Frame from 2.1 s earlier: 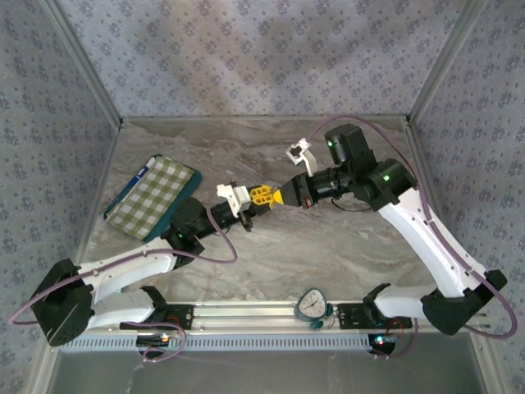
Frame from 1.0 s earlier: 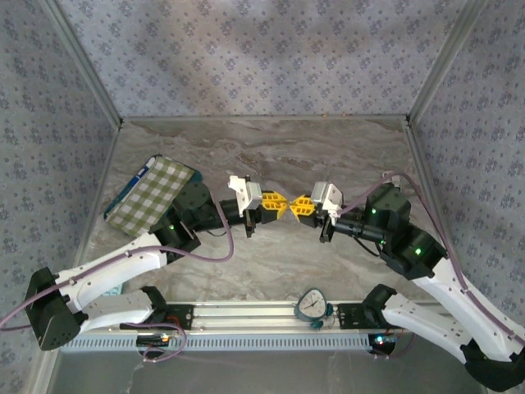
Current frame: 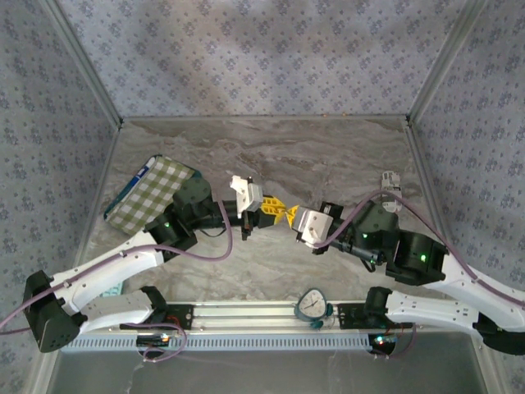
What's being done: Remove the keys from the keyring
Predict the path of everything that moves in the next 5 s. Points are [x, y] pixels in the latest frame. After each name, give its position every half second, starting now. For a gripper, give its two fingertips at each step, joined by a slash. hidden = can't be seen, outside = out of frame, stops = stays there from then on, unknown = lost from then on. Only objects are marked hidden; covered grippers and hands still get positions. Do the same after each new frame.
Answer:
metal keyring: [286, 211] [284, 210] [280, 207] [275, 203] [269, 198] [264, 192] [261, 184] [273, 174] [280, 170] [274, 173] [270, 173]
key with yellow tag: [279, 216] [276, 215] [274, 213] [270, 207] [267, 201] [264, 195] [261, 189] [272, 176] [279, 173] [274, 179] [268, 178]
robot's left gripper: [284, 206]/[284, 207] [282, 206]/[282, 207] [280, 207]/[280, 208] [275, 201]/[275, 202] [273, 199]/[275, 204] [263, 185]/[271, 199] [262, 189]/[275, 217] [242, 180]/[262, 209] [230, 153]/[243, 164] [252, 157]/[253, 163] [268, 158]/[263, 161]
robot's right gripper: [288, 216]/[288, 216] [283, 215]/[284, 215] [279, 214]/[279, 214] [270, 206]/[270, 206] [269, 206]/[269, 206] [266, 199]/[266, 199] [264, 186]/[264, 186] [280, 175]/[280, 175] [286, 173]/[286, 173] [279, 176]/[278, 176] [274, 176]/[274, 176]

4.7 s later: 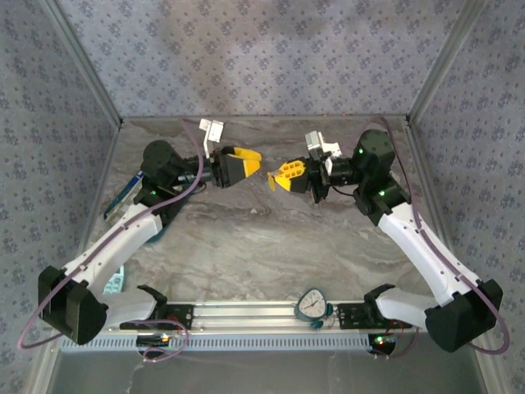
robot's left gripper: [260, 157]/[258, 163] [272, 161]/[265, 166] [275, 169]/[269, 174] [275, 172]/[271, 176] [273, 172]/[271, 175] [270, 169]/[268, 172] [267, 168]/[266, 172] [264, 170]/[264, 170] [261, 169]/[261, 172] [252, 168]/[258, 182] [252, 177]/[268, 201]
robot's right gripper: [276, 178]/[276, 177] [274, 175]/[274, 175] [273, 175]/[273, 175] [273, 175]/[273, 175] [272, 176]/[272, 176] [272, 176]/[272, 176] [272, 174]/[272, 173] [272, 175]/[272, 175] [273, 172]/[273, 172] [270, 167]/[270, 167] [267, 176]/[267, 176]

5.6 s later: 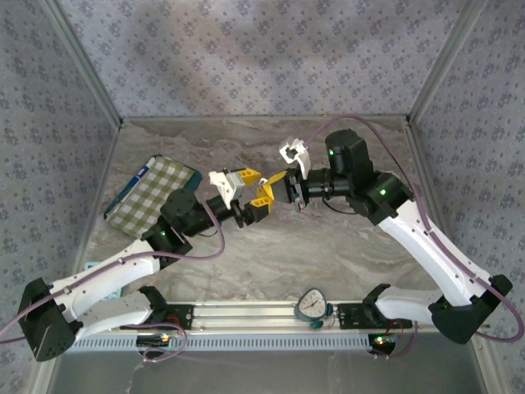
metal keyring: [263, 181] [264, 181] [267, 184] [270, 191] [270, 189] [275, 183] stops
key with yellow tag: [262, 192] [262, 192] [264, 196] [265, 201] [265, 200] [270, 195] [274, 195] stops
robot's left gripper: [261, 176]/[274, 195] [265, 181]/[269, 187] [266, 185]/[266, 185] [269, 191]/[269, 192] [267, 191]/[267, 192] [254, 182]/[266, 202] [260, 184]/[274, 206] [267, 177]/[281, 199] [276, 189]/[276, 190] [273, 189]/[274, 190] [265, 179]/[276, 196]
robot's right gripper: [265, 188]/[265, 188] [264, 188]/[264, 188] [267, 186]/[267, 186] [271, 195]/[272, 195] [269, 192]/[270, 192] [279, 180]/[280, 180] [278, 191]/[278, 191] stops

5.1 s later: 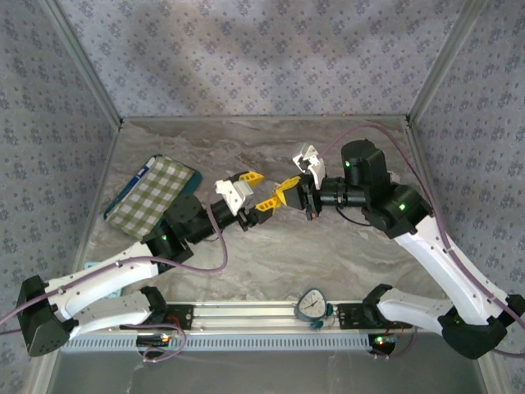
robot's left gripper: [264, 178]/[277, 197] [268, 181]/[282, 204] [273, 185]/[279, 195] [274, 187]/[275, 188] [276, 193]/[276, 194] [270, 185]/[279, 199] [265, 185]/[277, 204] [267, 188]/[277, 204] [273, 190]/[278, 199] stops

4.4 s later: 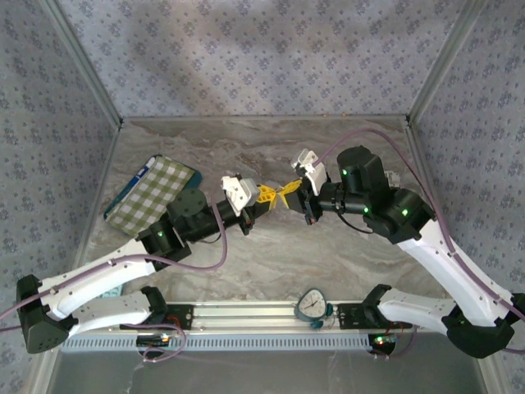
metal keyring: [278, 189] [279, 187] [278, 186] [276, 186] [275, 185] stops
robot's left gripper: [275, 193]/[275, 194] [274, 192]/[275, 193] [255, 196]/[264, 209] [259, 184]/[272, 202] [270, 189]/[273, 192] [269, 188]/[269, 188] [254, 190]/[264, 203] [253, 188]/[269, 207] [261, 177]/[274, 193] [272, 184]/[273, 185] [271, 184]/[271, 185]
robot's right gripper: [281, 194]/[281, 194] [281, 192]/[281, 191] [280, 184]/[280, 184] stops

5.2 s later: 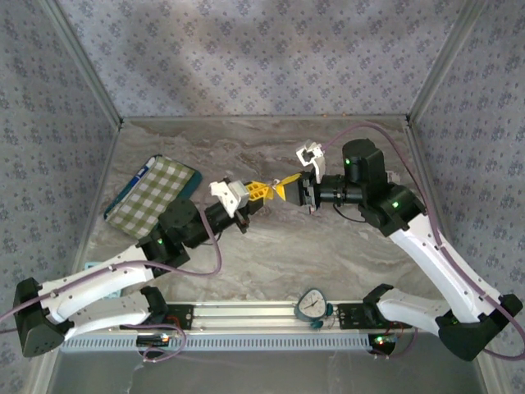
robot's left gripper: [267, 187]/[268, 188] [249, 187]/[263, 204] [259, 180]/[275, 199] [268, 176]/[277, 187] [274, 184]/[274, 184] [265, 186]/[270, 193] [253, 184]/[268, 203] [259, 181]/[276, 202] [265, 172]/[284, 197] [276, 169]/[290, 188] [284, 179]/[285, 180]

